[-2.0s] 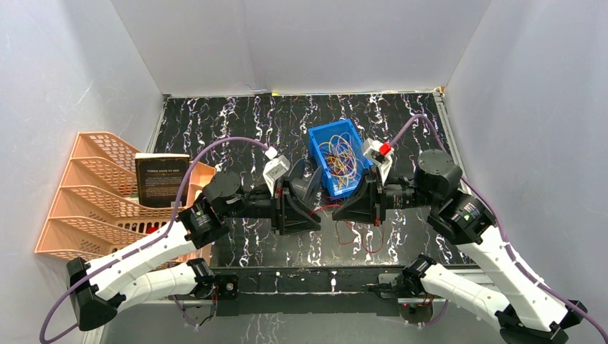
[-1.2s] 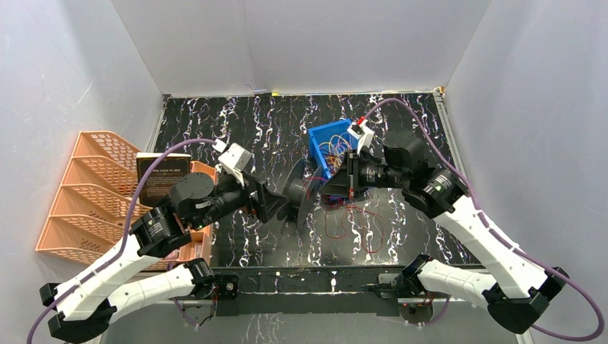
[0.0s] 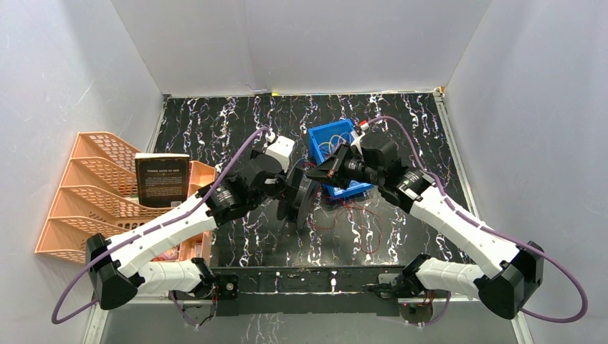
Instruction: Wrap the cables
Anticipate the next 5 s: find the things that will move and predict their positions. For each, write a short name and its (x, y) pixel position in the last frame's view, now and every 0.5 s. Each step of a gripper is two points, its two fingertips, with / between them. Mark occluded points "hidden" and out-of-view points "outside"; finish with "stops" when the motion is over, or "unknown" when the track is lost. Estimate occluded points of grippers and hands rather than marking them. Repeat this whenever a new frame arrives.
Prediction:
dark gray spool: (298, 194) (298, 194) (298, 194) (298, 194) (298, 194) (297, 194) (294, 197) (294, 202) (296, 209) (289, 208) (286, 197)
robot's left gripper: (270, 172)/(296, 184) (271, 171)/(297, 182) (276, 175)/(299, 185) (277, 176)/(298, 185) (276, 177)/(296, 185) (281, 179)/(290, 182) (284, 180)/(285, 181) (283, 191)/(283, 191) (283, 194)/(284, 194) (274, 190)/(274, 190) (267, 176)/(268, 177)
robot's right gripper: (307, 174)/(307, 174) (301, 173)/(301, 173) (301, 173)/(301, 173) (302, 174)/(302, 174) (302, 173)/(302, 173) (297, 178)/(297, 178) (297, 181)/(297, 181) (313, 174)/(313, 174) (325, 177)/(326, 177) (334, 189)/(338, 189) (328, 196)/(337, 194)

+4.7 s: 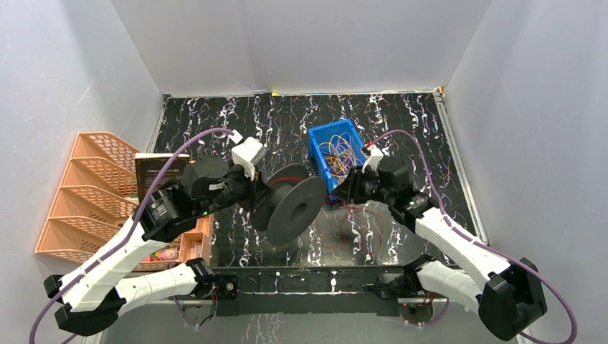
dark gray spool: (288, 204) (285, 190) (283, 183) (283, 177) (283, 169) (281, 160) (280, 180) (281, 202) (284, 210) (286, 214) (282, 207)
thin red cable: (341, 216) (335, 214) (331, 215) (329, 215) (327, 214) (319, 215) (319, 217) (322, 219) (324, 220) (323, 224) (318, 220)
robot's left gripper: (273, 188)/(273, 188) (266, 173)/(266, 174) (263, 169)/(264, 170) (262, 163)/(263, 164) (261, 156)/(262, 156) (261, 151)/(262, 151) (266, 164)/(267, 164) (277, 182)/(278, 183) (280, 193)/(281, 194) (278, 195)/(279, 195) (270, 183)/(271, 184)
robot's right gripper: (332, 192)/(337, 191) (328, 199)/(337, 196) (325, 217)/(332, 210) (315, 225)/(319, 215) (309, 230)/(310, 228) (296, 233)/(296, 233) (286, 215)/(286, 215) (292, 188)/(292, 188) (314, 184)/(314, 184) (322, 193)/(322, 193) (327, 206)/(334, 202)

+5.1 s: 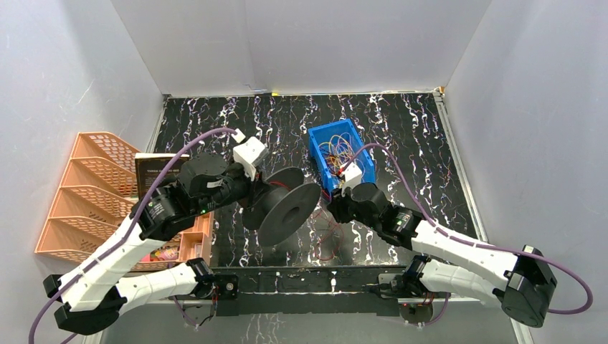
dark gray spool: (281, 205) (273, 188) (272, 184) (270, 179) (269, 161) (268, 157) (271, 187) (278, 203) (283, 207) (276, 200) (267, 181)
thin red cable: (317, 220) (313, 213) (313, 212) (311, 210) (305, 213) (297, 221) (301, 219) (309, 210) (315, 210) (303, 212) (296, 213)
robot's left gripper: (271, 184)/(272, 185) (259, 167)/(260, 167) (259, 166)/(260, 166) (257, 161)/(258, 162) (254, 142)/(256, 143) (262, 131)/(264, 131) (263, 157)/(264, 157) (268, 176)/(269, 176) (273, 186)/(274, 187) (270, 190)/(270, 191) (258, 175)/(259, 176)
robot's right gripper: (327, 206)/(334, 202) (323, 211)/(336, 204) (319, 216)/(329, 212) (320, 222)/(320, 222) (312, 233)/(312, 233) (301, 250)/(301, 250) (295, 224)/(295, 224) (307, 181)/(307, 181) (325, 174)/(325, 174) (321, 198)/(322, 197) (319, 202)/(333, 195)

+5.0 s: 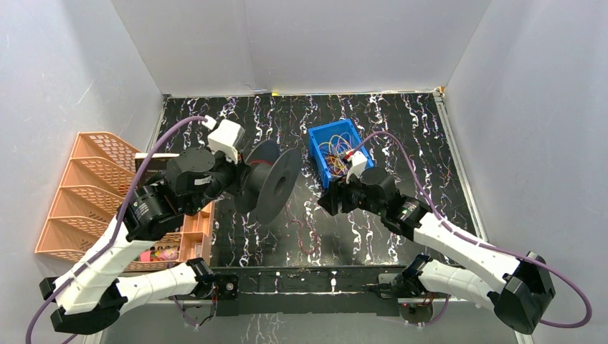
dark gray spool: (267, 181) (266, 173) (266, 173) (266, 173) (263, 169) (257, 158) (259, 177) (269, 195) (282, 205) (285, 209) (280, 204)
thin red cable: (295, 213) (295, 208) (295, 207) (295, 207) (292, 205) (286, 211) (286, 211) (296, 201) (309, 193) (314, 196) (306, 205)
robot's left gripper: (251, 165)/(252, 165) (250, 158)/(251, 158) (250, 157)/(251, 158) (249, 157)/(250, 157) (245, 154)/(246, 154) (243, 144)/(245, 144) (251, 155)/(252, 155) (266, 171)/(267, 171) (281, 188)/(282, 188) (278, 190)/(279, 191) (268, 185)/(269, 186)
robot's right gripper: (318, 200)/(333, 193) (307, 206)/(320, 201) (291, 213)/(301, 209) (283, 212)/(292, 208) (285, 219)/(285, 219) (282, 237)/(282, 237) (282, 219)/(282, 219) (292, 192)/(292, 192) (322, 172)/(322, 172) (325, 196)/(325, 196) (320, 214)/(328, 210)

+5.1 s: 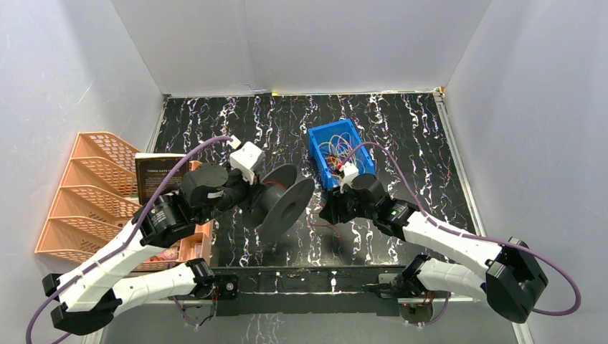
dark gray spool: (278, 201) (274, 194) (273, 193) (273, 194) (272, 194) (269, 187) (265, 178) (264, 175) (265, 179) (266, 189) (271, 199)
thin red cable: (303, 208) (290, 199) (290, 199) (290, 199) (290, 198) (288, 192) (286, 190) (287, 201) (290, 194) (295, 182) (296, 177)
robot's left gripper: (267, 184)/(267, 185) (261, 176)/(262, 177) (261, 175)/(262, 176) (260, 177)/(261, 177) (260, 177)/(261, 177) (257, 174)/(258, 174) (247, 146)/(249, 146) (250, 146)/(251, 146) (254, 156)/(255, 156) (259, 174)/(259, 175) (267, 184)/(268, 185)
robot's right gripper: (319, 214)/(328, 210) (321, 212)/(334, 206) (316, 215)/(329, 209) (312, 212)/(321, 206) (315, 212)/(317, 210) (318, 216)/(318, 216) (309, 234)/(309, 234) (313, 221)/(313, 221) (324, 193)/(324, 193) (332, 164)/(332, 164) (339, 154)/(339, 154)

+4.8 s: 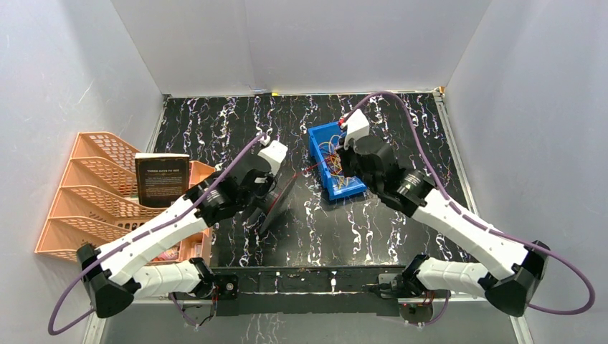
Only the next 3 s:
dark gray spool: (268, 199) (278, 200) (280, 191) (289, 178) (292, 168) (294, 159) (300, 156)
thin red cable: (296, 177) (295, 179) (287, 178) (285, 164) (284, 155) (283, 149) hidden
robot's left gripper: (264, 179)/(264, 180) (269, 181)/(269, 181) (265, 173)/(266, 173) (272, 158)/(273, 158) (278, 140)/(279, 140) (271, 141)/(272, 141) (271, 151)/(272, 151)
robot's right gripper: (341, 152)/(341, 152) (336, 169)/(336, 169) (323, 192)/(323, 192) (315, 205)/(315, 205) (298, 206)/(298, 206) (302, 198)/(302, 198) (304, 188)/(304, 188)

